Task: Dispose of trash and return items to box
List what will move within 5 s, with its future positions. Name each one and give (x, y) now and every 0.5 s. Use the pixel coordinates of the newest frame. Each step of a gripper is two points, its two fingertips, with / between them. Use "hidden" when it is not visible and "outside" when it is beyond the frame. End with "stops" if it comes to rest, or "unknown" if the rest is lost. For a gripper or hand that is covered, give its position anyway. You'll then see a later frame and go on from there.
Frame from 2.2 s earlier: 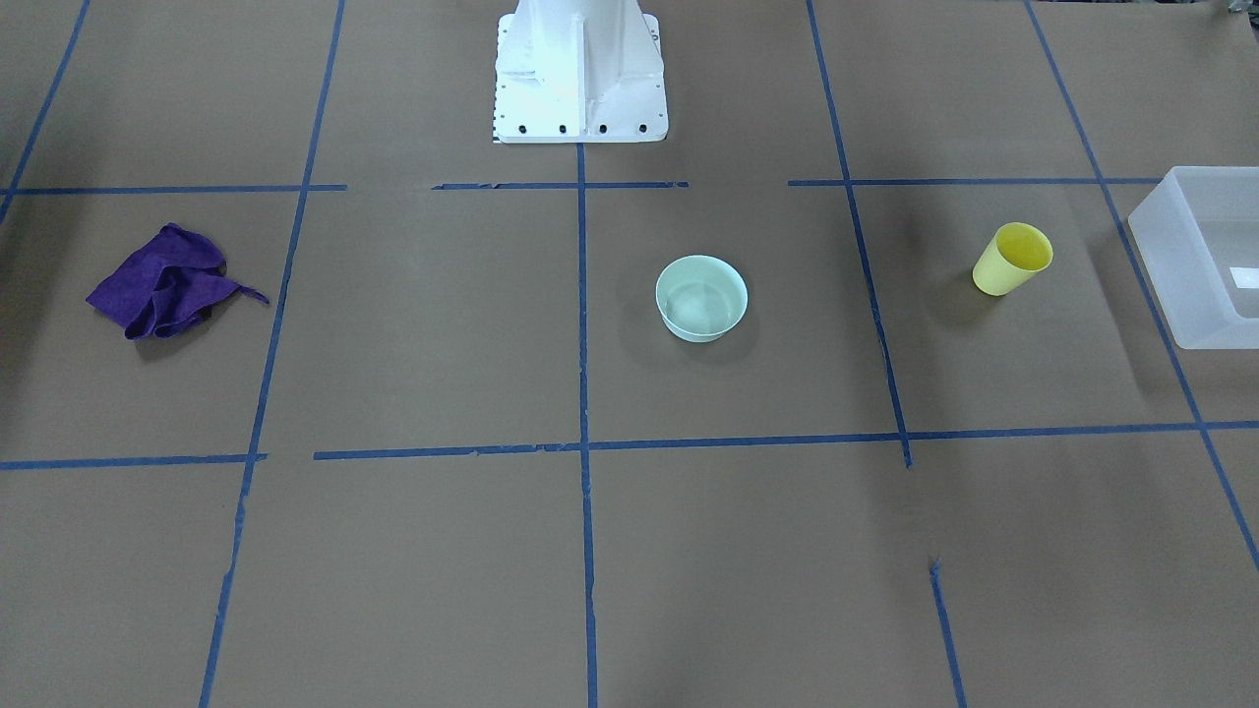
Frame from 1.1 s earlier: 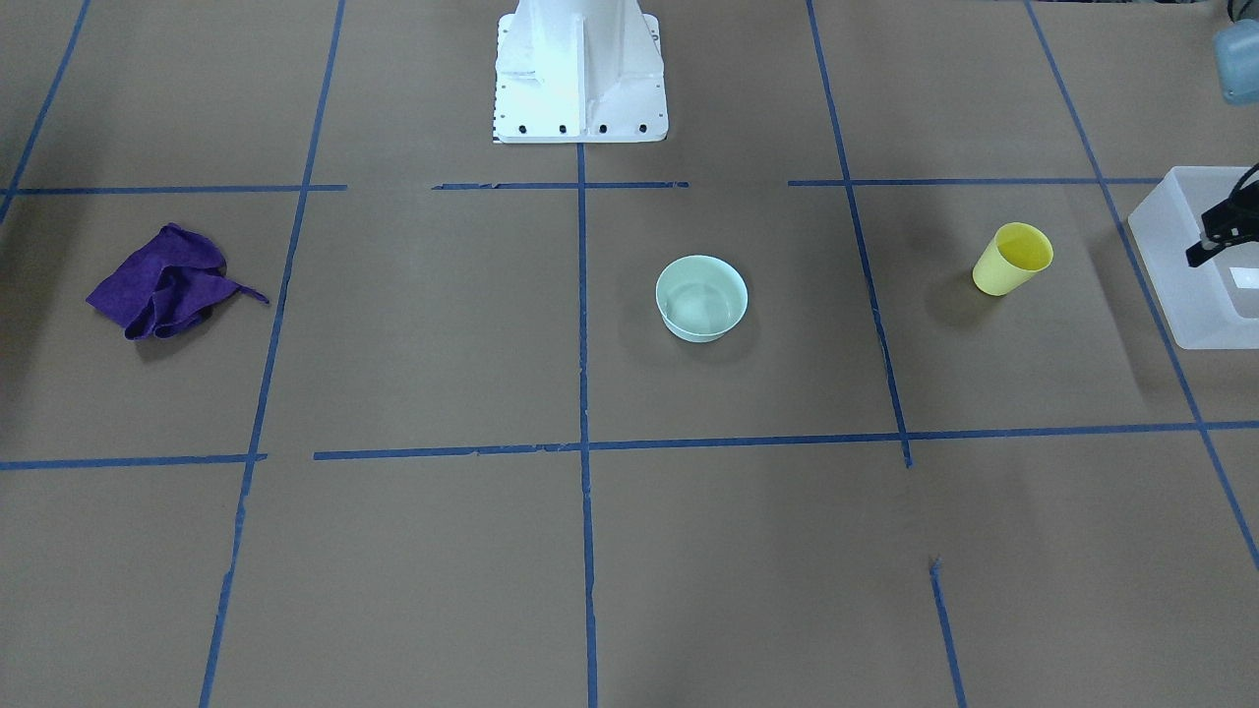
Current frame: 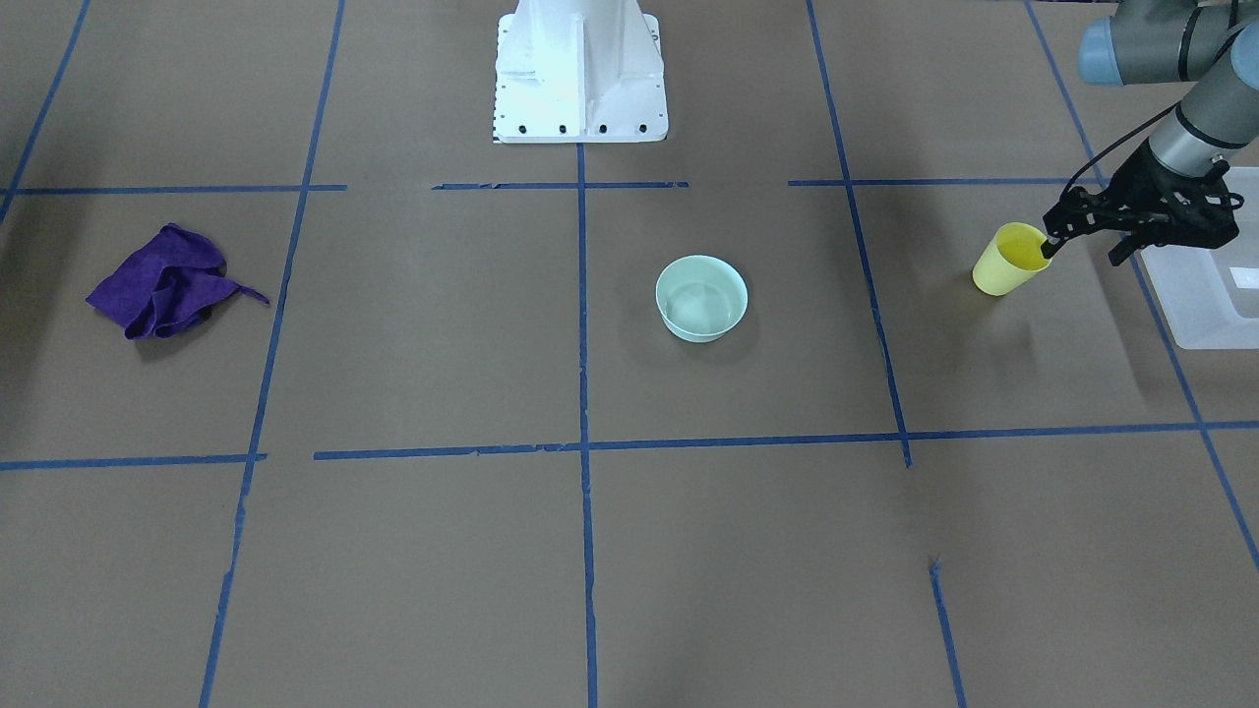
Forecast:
yellow cup: (1011, 260) (1011, 260) (1007, 254) (1003, 247) (1005, 240) (1044, 230) hidden hidden hidden hidden hidden
robot's left gripper: (1108, 261)/(1045, 254) (1084, 265)/(1023, 256) (1061, 263)/(1008, 254) (1031, 262)/(1022, 260) (1023, 244)/(1021, 243) (1063, 232)/(1061, 232) (1161, 246)/(1158, 245) outside outside outside outside
robot's right gripper: outside outside outside outside outside outside (98, 311)/(26, 315) (171, 296)/(102, 302) (200, 285)/(133, 292) (195, 282)/(148, 286) (169, 272)/(162, 272)

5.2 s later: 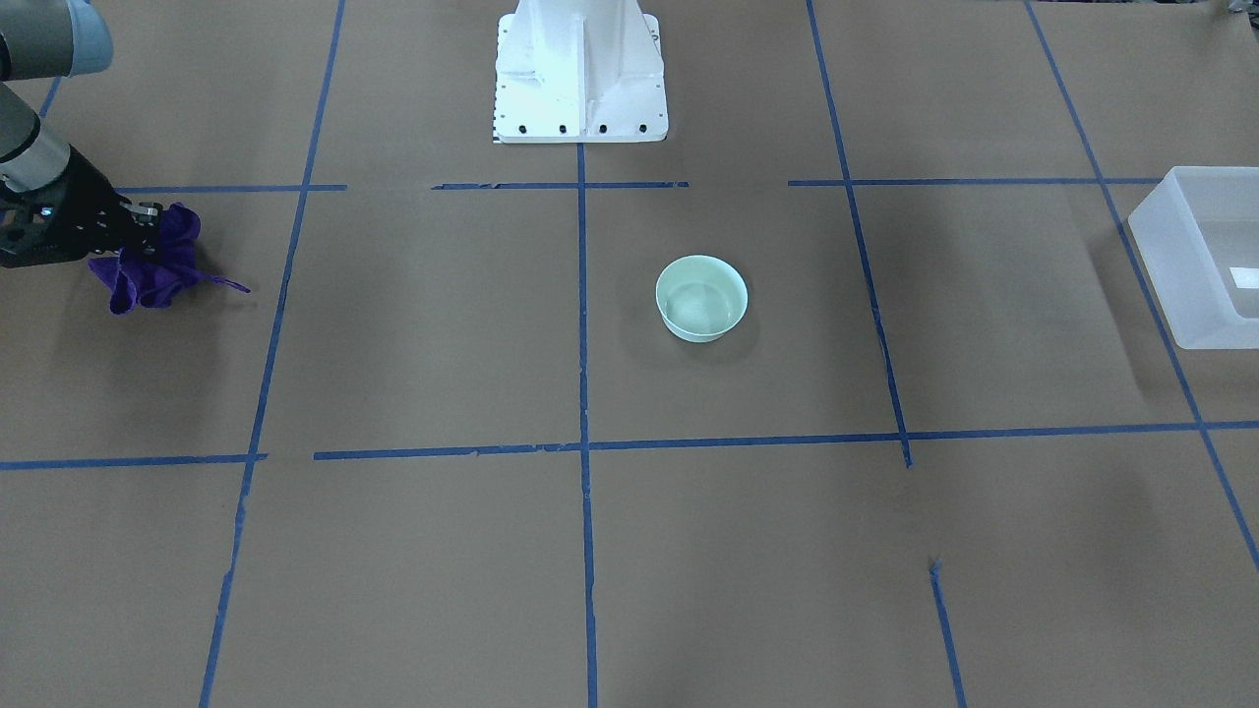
yellow cup: hidden hidden hidden (1247, 246) (1226, 254) (1212, 260) stops
purple cloth: (153, 260) (104, 244) (54, 228) (5, 213) hidden hidden hidden hidden hidden hidden hidden
robot's left gripper: outside outside outside outside (1252, 255)/(1247, 254) outside/(1232, 250) outside outside outside/(1181, 251) (1115, 271)/(1046, 258) (1004, 266)/(942, 255)
robot's right gripper: (159, 263)/(153, 264) (101, 247)/(94, 248) (29, 239)/(22, 240) outside outside outside outside outside outside outside outside

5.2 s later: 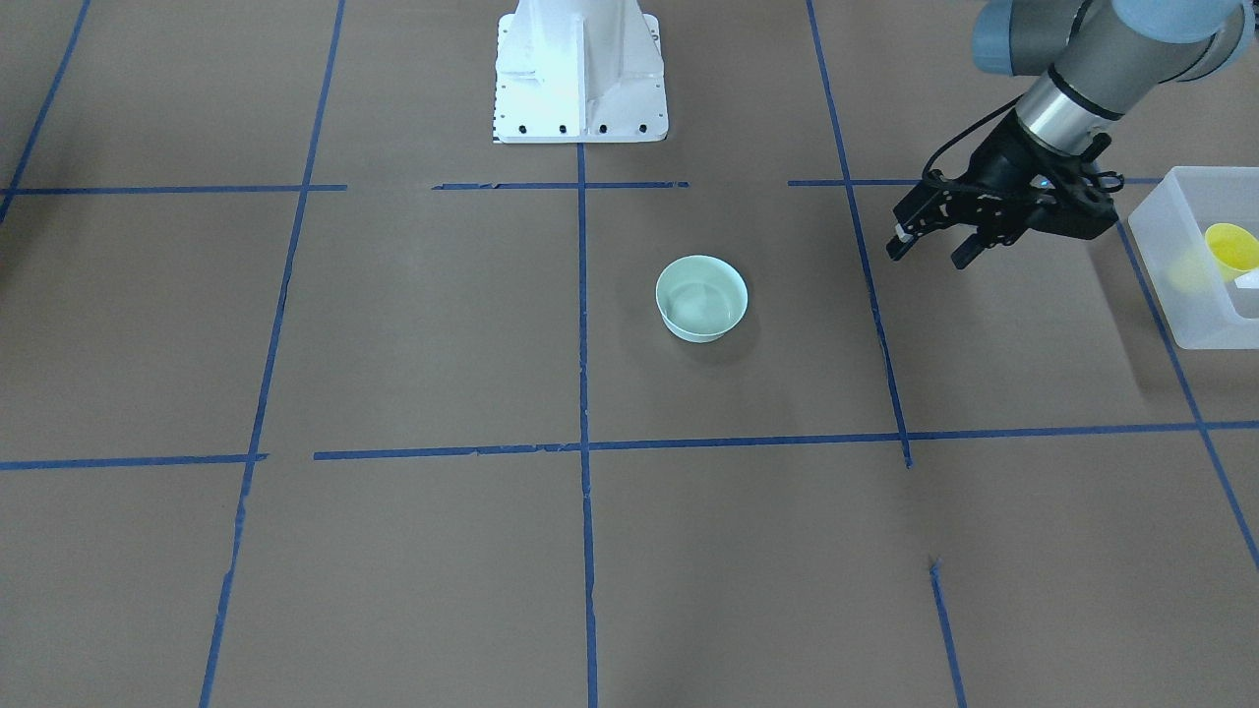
pale green bowl: (700, 299) (700, 299) (700, 299) (699, 297) (695, 290) (705, 283) (762, 282) (880, 295) (998, 308) hidden hidden
robot's left gripper: (953, 265)/(893, 257) (836, 255)/(778, 251) (774, 270)/(714, 274) (768, 287)/(714, 294) (749, 293)/(724, 296) (732, 274)/(731, 274) (796, 284)/(794, 284) (892, 302)/(890, 302) (1024, 312)/(1022, 312) (1212, 324)/(1210, 324) outside

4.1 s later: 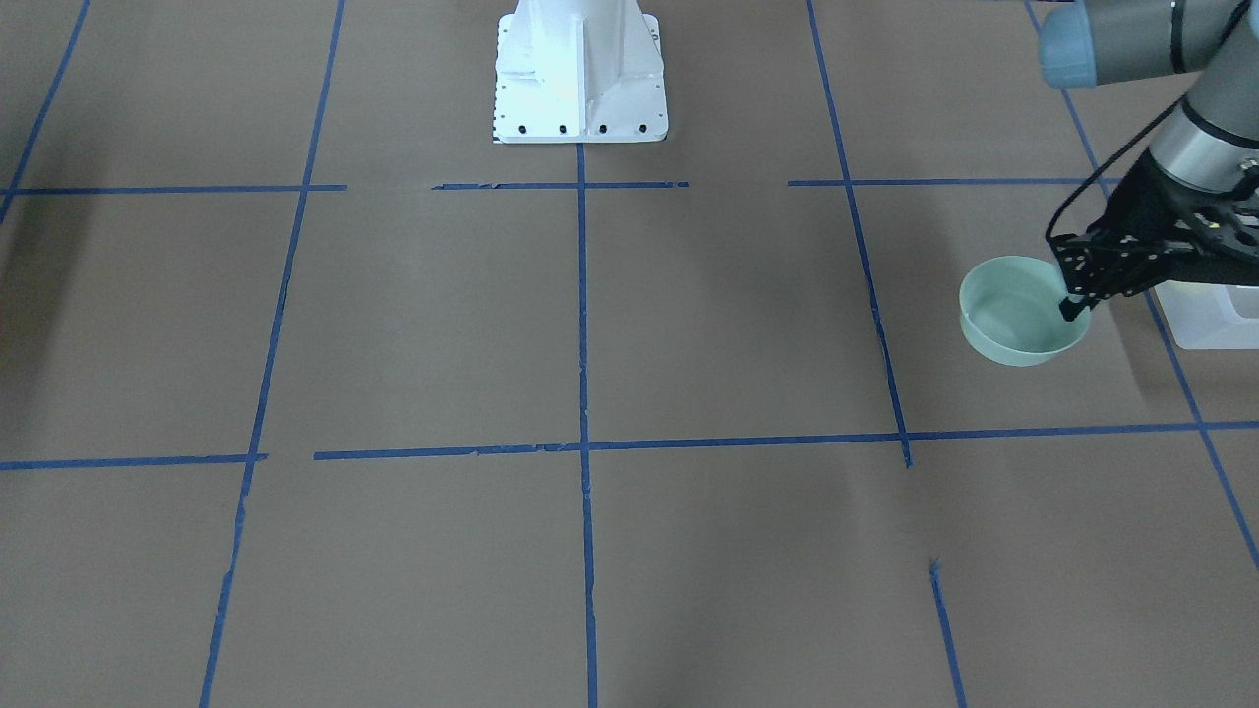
robot's left gripper: (1066, 316)/(1064, 315) outside/(1257, 326) outside outside outside outside outside outside outside stops

